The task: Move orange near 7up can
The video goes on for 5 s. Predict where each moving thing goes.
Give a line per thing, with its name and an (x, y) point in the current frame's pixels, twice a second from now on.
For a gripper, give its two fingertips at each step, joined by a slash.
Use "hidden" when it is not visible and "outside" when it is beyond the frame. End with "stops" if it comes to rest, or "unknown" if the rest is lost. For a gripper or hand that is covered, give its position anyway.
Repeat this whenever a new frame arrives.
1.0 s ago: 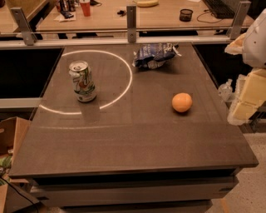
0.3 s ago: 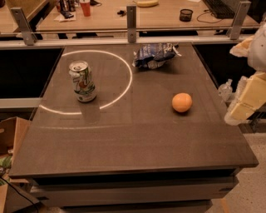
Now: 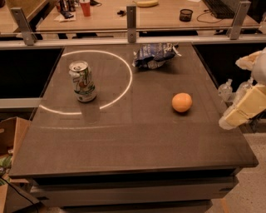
robot gripper: (222, 124)/(237, 63) (213, 128)/(232, 75) (205, 131)/(225, 82) (202, 131)/(222, 81) (196, 129)/(217, 81) (189, 127)/(211, 81) (182, 125)/(205, 82) (177, 123)/(198, 81) (171, 121)/(192, 81) (169, 120)/(189, 81) (170, 120)/(188, 84)

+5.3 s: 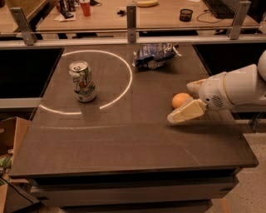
orange: (182, 102) (181, 103) (178, 99) (172, 94) (161, 87) (148, 83) (143, 82) (134, 84) (123, 86) (111, 89) (103, 92)
robot gripper: (170, 119)/(188, 86) (171, 111)/(181, 91) (168, 104)/(175, 89) (163, 98)/(170, 83) (152, 91)/(159, 77) (139, 87)/(145, 73) (134, 86)/(141, 72) (125, 88)/(131, 74) (113, 90)/(120, 76) (102, 93)/(108, 78) (95, 97)/(100, 82)

